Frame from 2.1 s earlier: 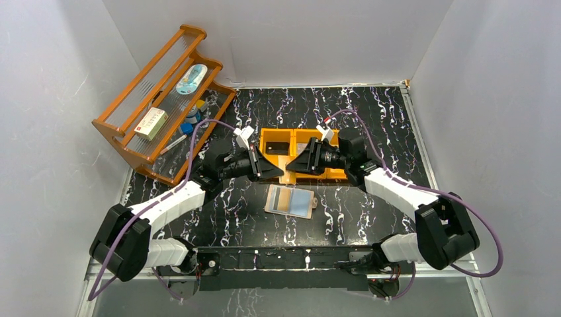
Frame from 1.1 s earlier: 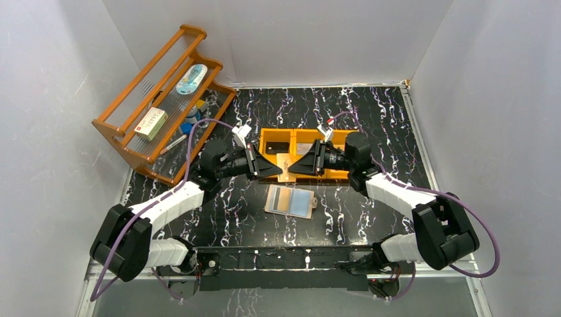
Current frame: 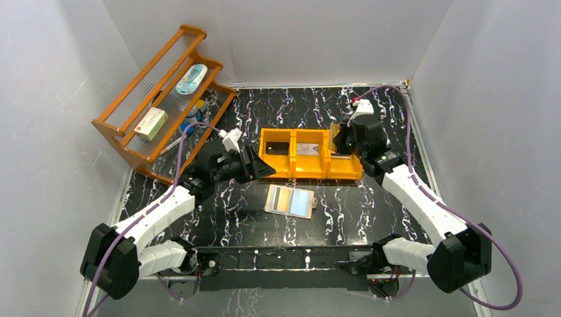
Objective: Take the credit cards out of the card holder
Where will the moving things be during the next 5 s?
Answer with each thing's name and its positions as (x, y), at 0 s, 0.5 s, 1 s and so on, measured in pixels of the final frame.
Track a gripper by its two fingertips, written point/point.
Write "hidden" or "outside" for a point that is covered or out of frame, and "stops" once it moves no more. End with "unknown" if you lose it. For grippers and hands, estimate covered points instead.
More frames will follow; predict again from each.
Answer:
orange three-compartment bin: (310, 154) (299, 153) (291, 152) stops
gold credit card: (336, 137) (328, 145) (319, 149) (320, 148) (321, 150) hidden hidden (322, 150) stops
black credit card: (277, 148) (267, 146) (259, 145) stops
silver credit card: (308, 149) (298, 148) (290, 147) stops
robot's left gripper: (266, 174)/(275, 171) (263, 176)/(273, 173) (261, 176)/(272, 173) (260, 176)/(271, 173) (259, 174)/(270, 171) (257, 174)/(269, 172) (257, 175)/(268, 172) (257, 175)/(269, 173) (263, 183)/(273, 181) (269, 191)/(276, 189) (271, 196)/(279, 194)
robot's right gripper: (335, 139)/(335, 139) (340, 153)/(340, 153) (318, 153)/(318, 153) (324, 144)/(324, 144) (327, 143)/(327, 143) (325, 138)/(325, 138) (324, 148)/(325, 143) (321, 141)/(324, 135) (295, 168)/(299, 169) (285, 188)/(290, 191) (285, 197)/(290, 200)

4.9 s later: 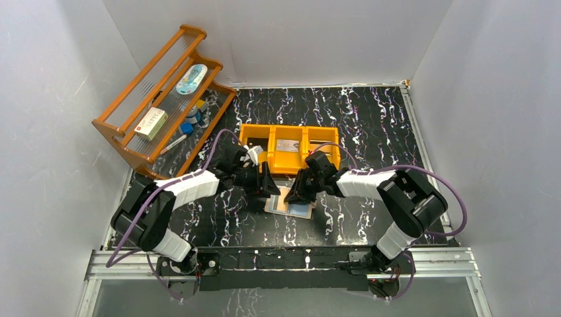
gold credit card: (281, 200) (281, 200) (281, 199) (281, 198) (286, 200) (287, 202) (287, 202) (287, 202) (287, 202) (289, 202) (294, 202)
robot's left gripper: (273, 196)/(281, 194) (276, 202)/(283, 200) (275, 204)/(283, 203) (276, 205)/(283, 204) (276, 205)/(283, 204) (278, 199)/(286, 198) (282, 203)/(289, 202) stops
robot's right gripper: (285, 199)/(290, 202) (286, 199)/(290, 201) (286, 198)/(289, 200) (287, 197)/(287, 197) (292, 200)/(292, 200) (293, 201)/(293, 202) (292, 201)/(293, 202) (292, 201)/(294, 202) (292, 200)/(294, 201) (297, 201)/(297, 201) (301, 203)/(301, 203)

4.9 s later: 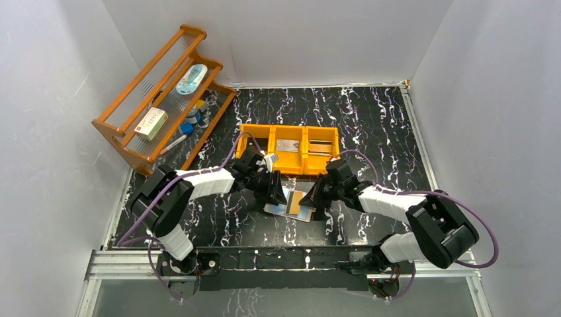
gold credit card: (295, 202) (294, 203) (293, 203) (293, 203) (293, 203) (292, 203) (291, 203) (299, 198) (307, 187) (312, 172) (318, 157)
robot's left gripper: (280, 204)/(287, 204) (287, 194)/(294, 194) (285, 206)/(291, 205) (285, 206)/(291, 206) (285, 206)/(291, 206) (285, 206)/(291, 206) (285, 206)/(291, 206) (282, 205)/(289, 205) (280, 200)/(288, 200) (269, 187)/(282, 187) (252, 185)/(272, 184)
robot's right gripper: (301, 202)/(301, 202) (300, 204)/(300, 204) (299, 202)/(300, 204) (296, 201)/(298, 203) (295, 201)/(298, 203) (294, 200)/(298, 203) (294, 203)/(295, 204) (304, 198)/(304, 198) (307, 180)/(307, 180) (323, 156)/(323, 156) (322, 152)/(322, 152)

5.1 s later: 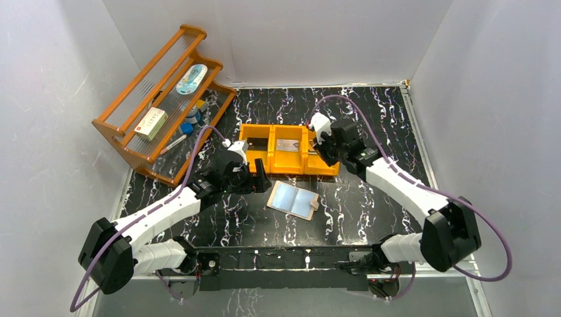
robot's left gripper: (252, 185)/(272, 183) (245, 182)/(267, 180) (243, 186)/(265, 183) (243, 186)/(265, 183) (243, 187)/(265, 184) (244, 188)/(266, 185) (245, 188)/(267, 186) (241, 185)/(263, 181) (236, 184)/(258, 179) (227, 182)/(248, 175) (226, 183)/(247, 175)
robot's right gripper: (322, 152)/(322, 152) (327, 146)/(327, 146) (323, 142)/(323, 142) (320, 142)/(320, 141) (320, 144)/(320, 140) (321, 148)/(322, 143) (320, 146)/(322, 139) (299, 135)/(312, 130) (282, 180)/(301, 183) (274, 192)/(295, 193) (278, 195)/(289, 195)

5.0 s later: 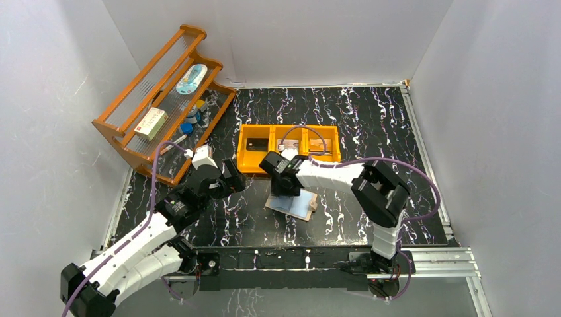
tan card holder with clear sleeves: (291, 201) (285, 205) (288, 204) (288, 205) (287, 206) (283, 209) (280, 209) stops
robot's left gripper: (226, 183)/(247, 175) (226, 184)/(248, 176) (226, 183)/(247, 175) (221, 181)/(242, 173) (220, 184)/(242, 176) (223, 185)/(244, 176) (227, 186)/(248, 179) (242, 193)/(262, 187) (258, 209)/(272, 205) stops
robot's right gripper: (277, 194)/(290, 195) (273, 201)/(283, 198) (267, 199)/(288, 196) (272, 198)/(287, 196) (274, 199)/(282, 198) (275, 202)/(280, 202) (273, 195)/(288, 195) (283, 204)/(299, 204) (277, 205)/(288, 206) (275, 204)/(289, 206) (278, 206)/(294, 207)

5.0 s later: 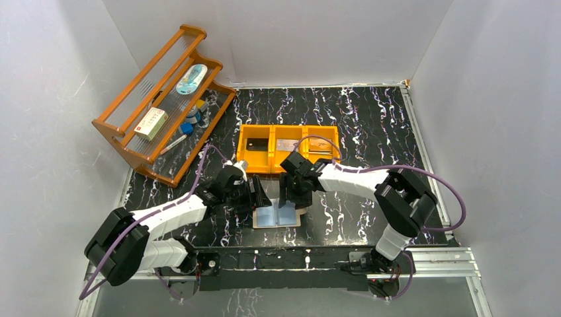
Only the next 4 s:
tan card holder with clear sleeves: (277, 213) (268, 215) (265, 215) stops
robot's left gripper: (258, 208)/(272, 204) (260, 208)/(273, 204) (260, 207)/(273, 203) (260, 207)/(273, 203) (260, 202)/(273, 198) (250, 202)/(266, 197) (231, 191)/(254, 185) (204, 154)/(230, 146) (187, 142)/(214, 131)
robot's right gripper: (280, 206)/(296, 207) (272, 206)/(286, 208) (271, 204)/(282, 208) (270, 204)/(280, 207) (271, 199)/(278, 202) (270, 191)/(279, 195) (289, 172)/(308, 176) (337, 132)/(362, 137) (333, 125)/(358, 127)

